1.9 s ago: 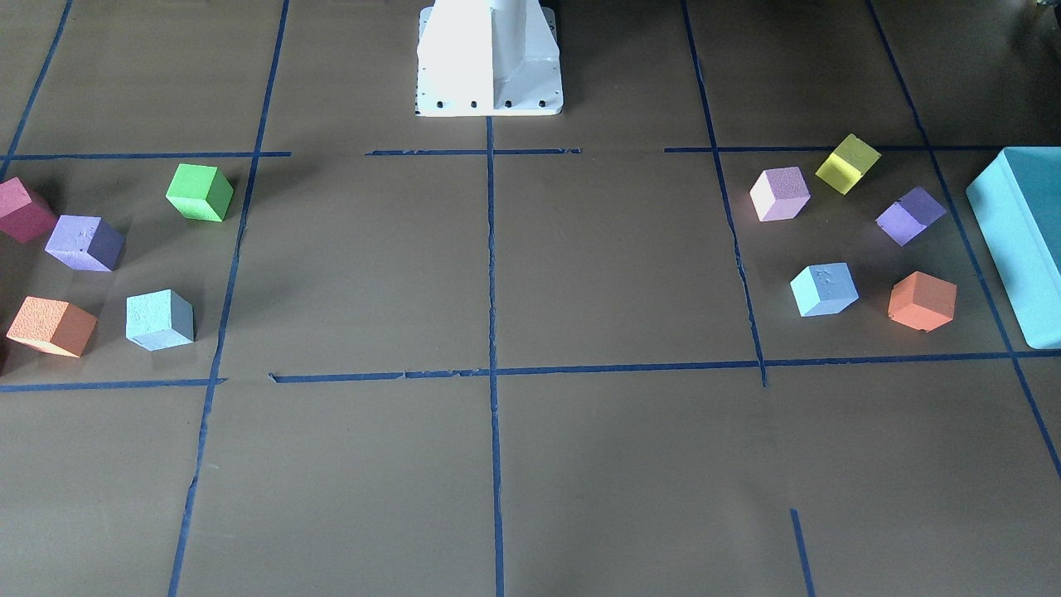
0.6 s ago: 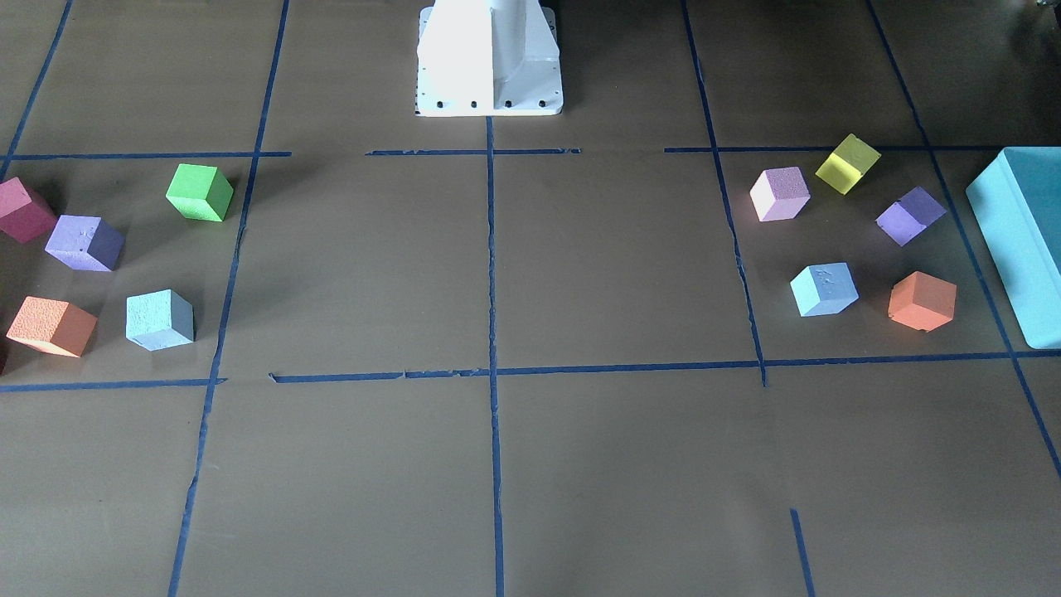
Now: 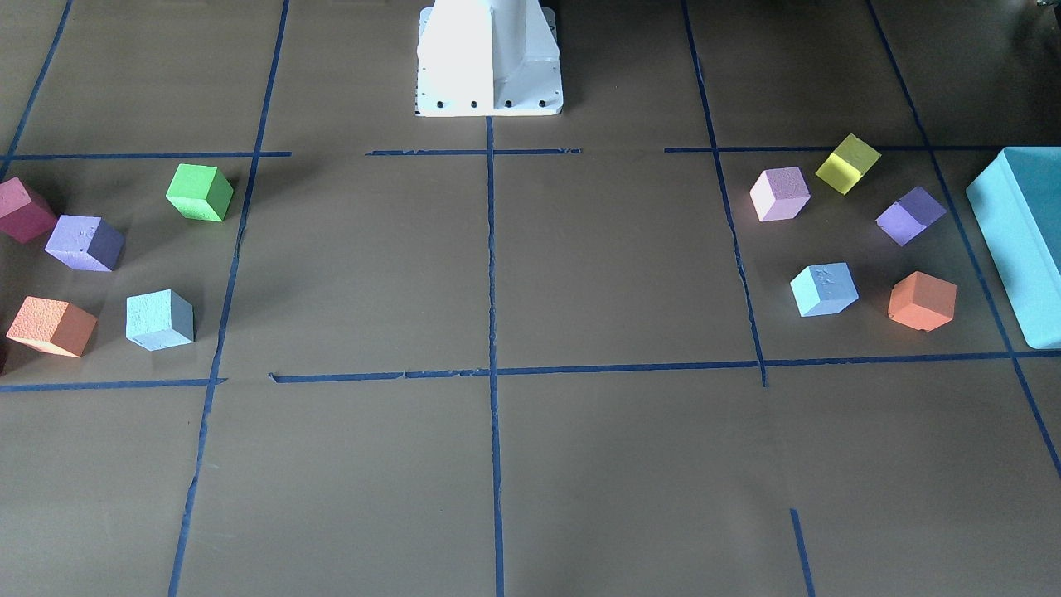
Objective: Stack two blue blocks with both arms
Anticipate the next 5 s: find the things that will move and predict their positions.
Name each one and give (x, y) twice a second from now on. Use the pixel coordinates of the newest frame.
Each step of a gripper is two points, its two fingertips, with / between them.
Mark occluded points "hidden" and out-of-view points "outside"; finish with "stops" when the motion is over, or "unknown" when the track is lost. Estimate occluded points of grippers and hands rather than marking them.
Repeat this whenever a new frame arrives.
light blue foam block: (159, 320) (159, 320) (159, 320) (159, 320) (159, 320) (178, 321) (200, 321) (262, 311) (386, 284) (451, 274) (481, 273)
robot's right gripper: outside outside (96, 288)/(27, 296) (166, 292)/(100, 303) (190, 306)/(126, 317) (196, 310)/(137, 320) (195, 314)/(156, 321) (279, 304)/(239, 310) (425, 275)/(388, 277) (492, 261)/(457, 261) (502, 282)/(468, 281)

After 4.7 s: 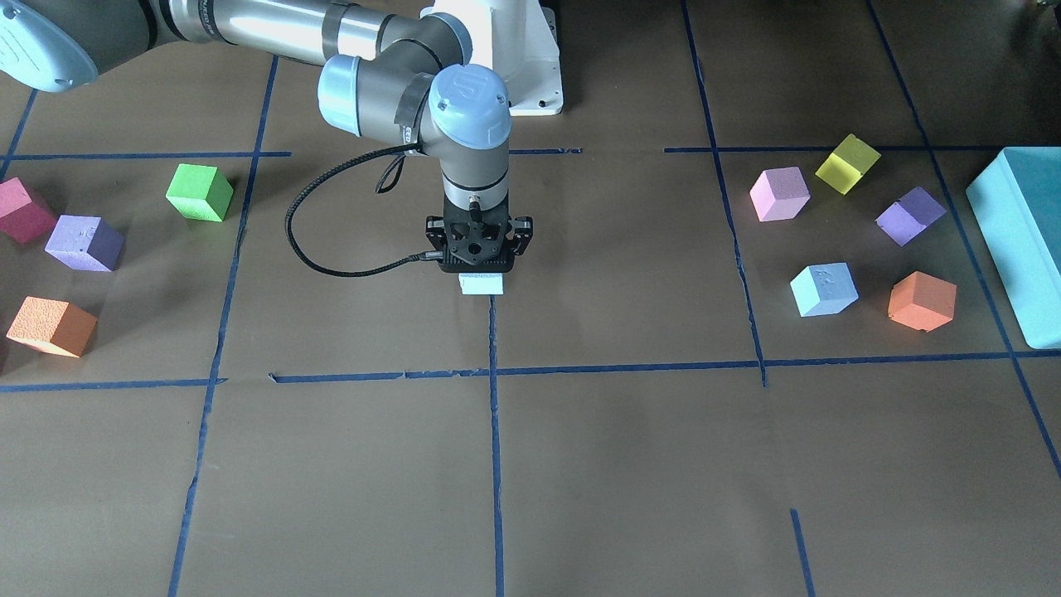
light blue foam block: (481, 269) (482, 276) (483, 284) stops
light blue foam block: (824, 289) (824, 289) (824, 289) (824, 289) (824, 289) (824, 289) (824, 289) (824, 289) (824, 289) (804, 270) (782, 250)
robot's left gripper: outside outside outside outside outside/(1054, 208) (1013, 237)/(950, 230) (915, 259)/(856, 261) (867, 281)/(811, 286) (856, 287)/(802, 292) (827, 280)/(792, 282) (795, 246)/(757, 250)
robot's right gripper: (500, 266)/(466, 266) (502, 286)/(468, 286) (515, 286)/(465, 286) (526, 289)/(466, 290) (507, 292)/(440, 291) (410, 271)/(334, 270) (218, 278)/(132, 285) (83, 284)/outside (44, 285)/outside (25, 284)/outside outside

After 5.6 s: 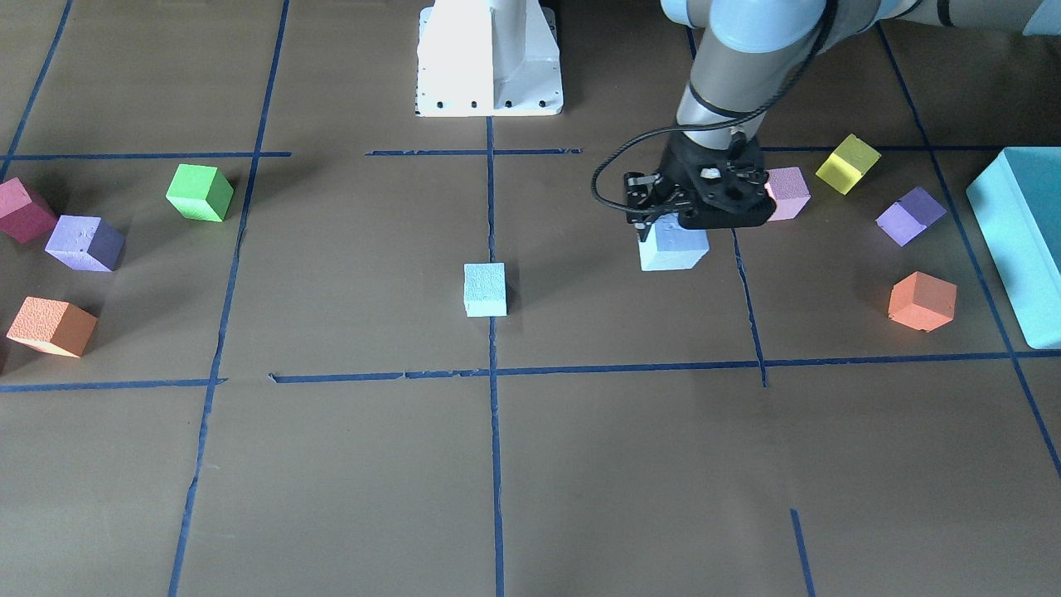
light blue foam block: (671, 242) (595, 246) (535, 252) (507, 261) (489, 268) stops
robot's left gripper: (690, 235)/(646, 237) (592, 237)/(548, 237) (551, 246)/(508, 245) (524, 267)/(483, 267) (508, 265)/(468, 266) (504, 267)/(465, 268) (505, 267)/(464, 269) (512, 263)/(451, 266) (521, 235)/(455, 238) (639, 189)/(566, 189) (860, 193)/(781, 186)

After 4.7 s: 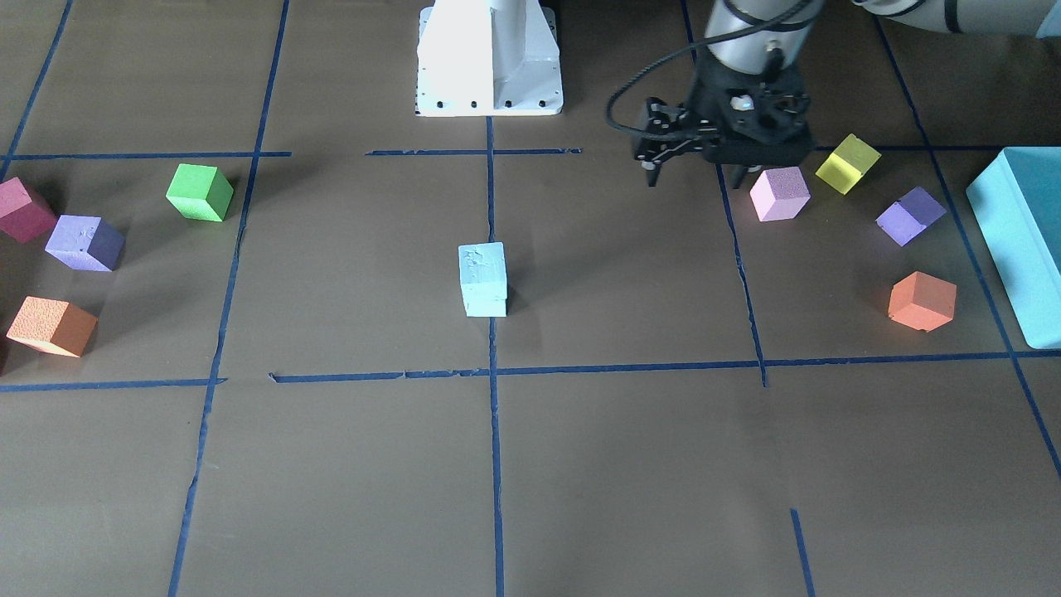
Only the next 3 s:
robot's left gripper: (730, 185)/(655, 183) (971, 197)/(890, 188) outside outside outside stops

